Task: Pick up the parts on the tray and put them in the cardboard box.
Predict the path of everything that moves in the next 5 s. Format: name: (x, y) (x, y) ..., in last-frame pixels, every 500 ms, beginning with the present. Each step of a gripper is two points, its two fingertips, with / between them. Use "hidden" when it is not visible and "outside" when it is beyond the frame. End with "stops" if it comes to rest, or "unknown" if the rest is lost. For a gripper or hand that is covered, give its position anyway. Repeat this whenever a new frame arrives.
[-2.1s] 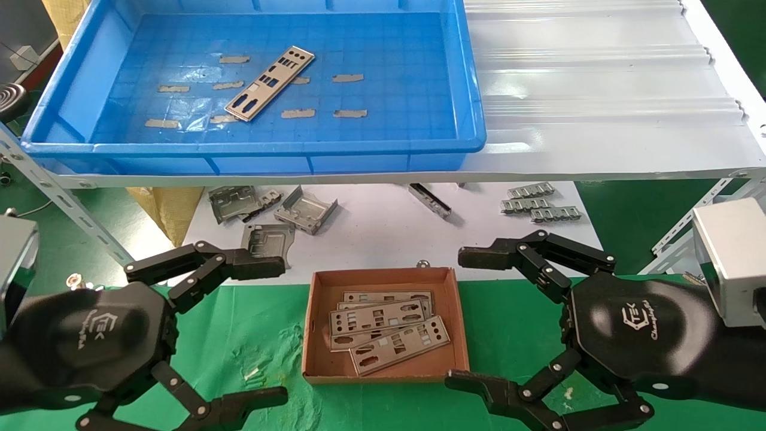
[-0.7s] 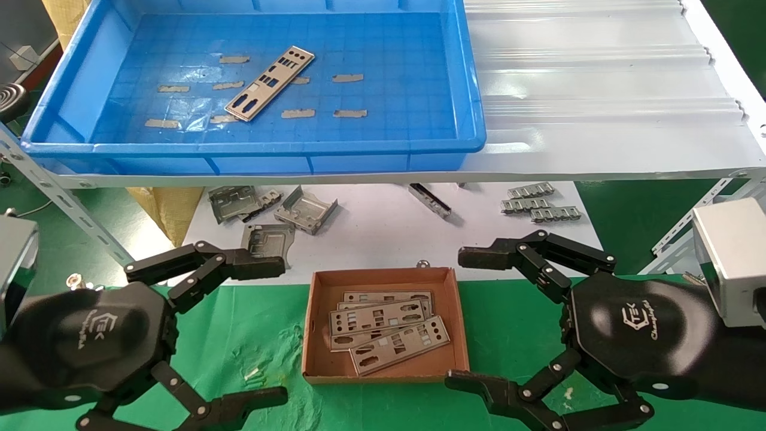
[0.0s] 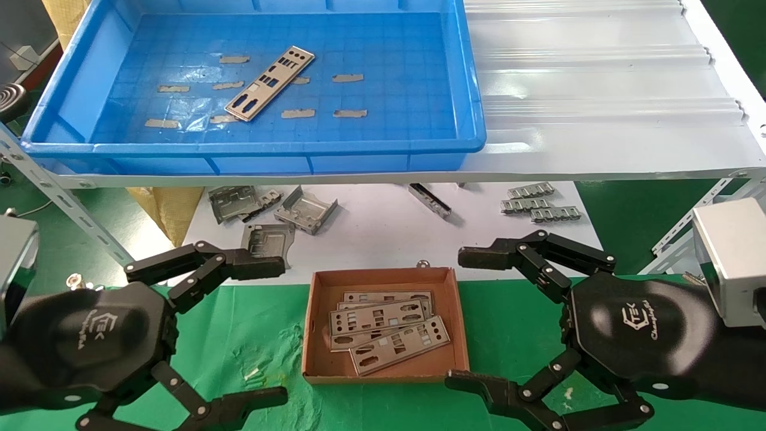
robot's left gripper: (281, 381)/(278, 277) (281, 381)/(278, 277) (281, 381)/(278, 277) (281, 381)/(278, 277) (281, 381)/(278, 277) (281, 381)/(278, 277) (281, 381)/(278, 277) (281, 381)/(278, 277) (281, 380)/(278, 276) (310, 210)/(290, 141) (325, 48)/(288, 15)
robot's right gripper: (486, 367)/(488, 271) (485, 366)/(487, 271) (478, 354)/(480, 278) (469, 331)/(470, 295) (467, 316)/(467, 307) (467, 314)/(467, 309) (467, 314)/(467, 309) (467, 314)/(467, 309) (467, 314)/(467, 309) (467, 315)/(467, 309) (468, 326)/(469, 299)

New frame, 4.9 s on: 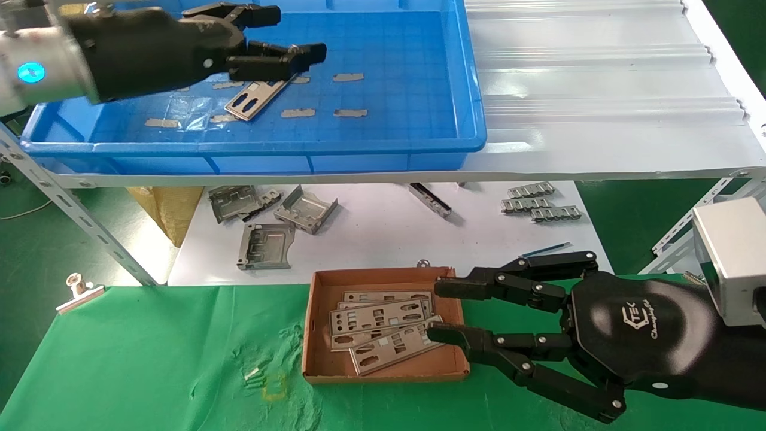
perforated metal plate: (270, 84) (270, 84) (270, 84) (270, 84) (270, 84) (270, 84) (270, 85) (270, 85) (272, 84) (290, 47) (333, 77)
robot's left gripper: (326, 55)/(290, 19) (324, 62)/(288, 32) (308, 72)/(271, 44) (303, 81)/(265, 56) (299, 87)/(262, 63) (298, 89)/(262, 67) (298, 90)/(271, 73) (294, 89)/(279, 80) (299, 75)/(286, 67) (323, 37)/(310, 27) (370, 82)/(362, 66)
robot's right gripper: (467, 322)/(468, 302) (473, 344)/(475, 285) (483, 362)/(485, 273) stops

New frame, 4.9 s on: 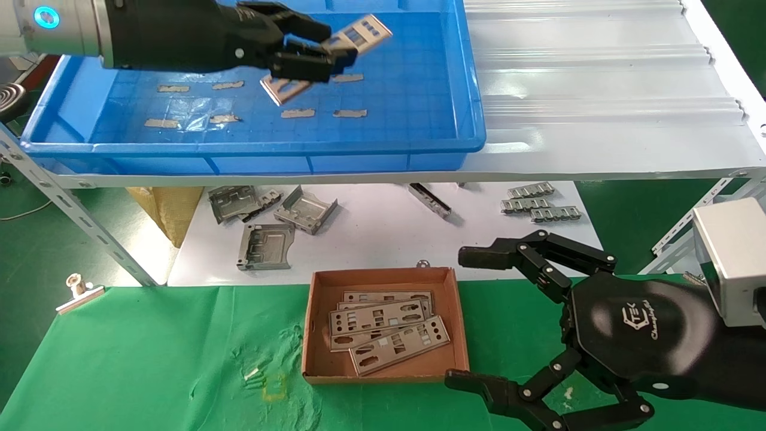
perforated metal plate: (326, 60) (365, 147) (377, 317) (377, 308) (379, 306) (382, 309) stops
robot's left gripper: (362, 65)/(352, 50) (388, 165)/(386, 142) (395, 315)/(398, 293) (393, 324)/(393, 306) (402, 319)/(400, 296) (414, 328)/(408, 287) (411, 334)/(403, 280) (401, 320)/(388, 263) (371, 310)/(357, 248) (328, 320)/(317, 246) (287, 371)/(282, 271)

